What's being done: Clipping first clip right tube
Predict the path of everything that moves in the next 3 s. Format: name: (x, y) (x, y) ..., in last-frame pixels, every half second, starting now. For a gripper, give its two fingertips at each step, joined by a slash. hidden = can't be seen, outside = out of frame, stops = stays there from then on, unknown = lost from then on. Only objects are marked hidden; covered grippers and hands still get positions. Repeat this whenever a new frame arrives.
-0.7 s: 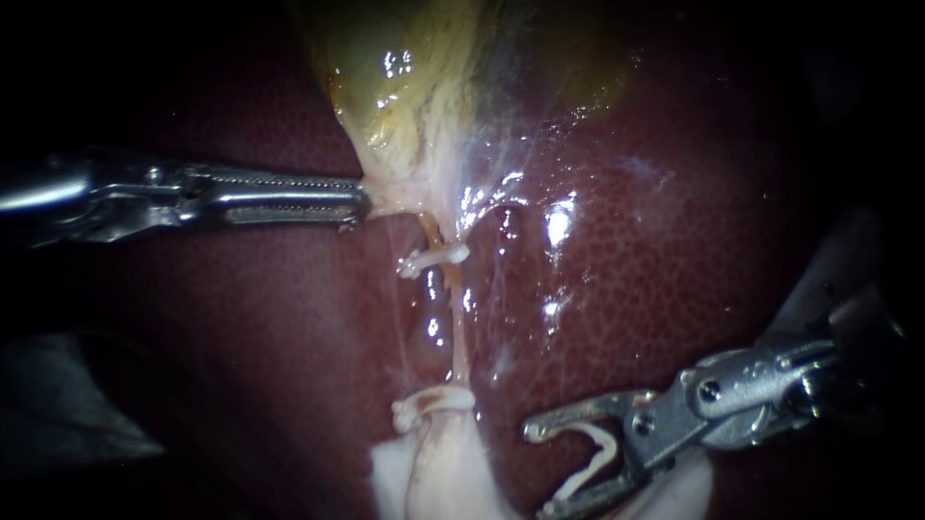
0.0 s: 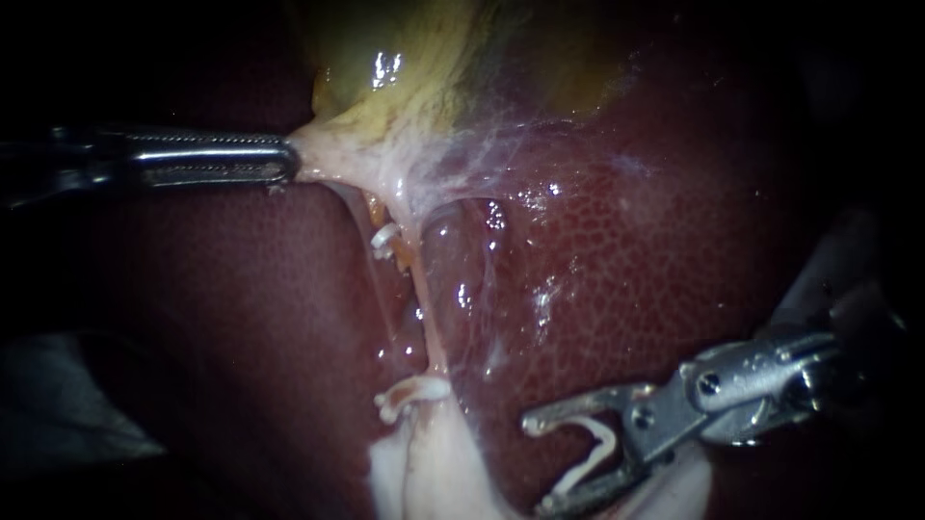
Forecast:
white surgical clip: (580, 452) (534, 394) (488, 347) (452, 353) (429, 367) (425, 388) (422, 409)
thin pink tube: (428, 306) (427, 307) (425, 308) (421, 308) (420, 309) (417, 315) (415, 321)
right gripper: (525, 422)/(538, 508) (487, 368)/(486, 443) (450, 324)/(434, 388) (415, 333)/(398, 392) (387, 353)/(379, 409) (375, 375)/(383, 432) (364, 397)/(386, 455)

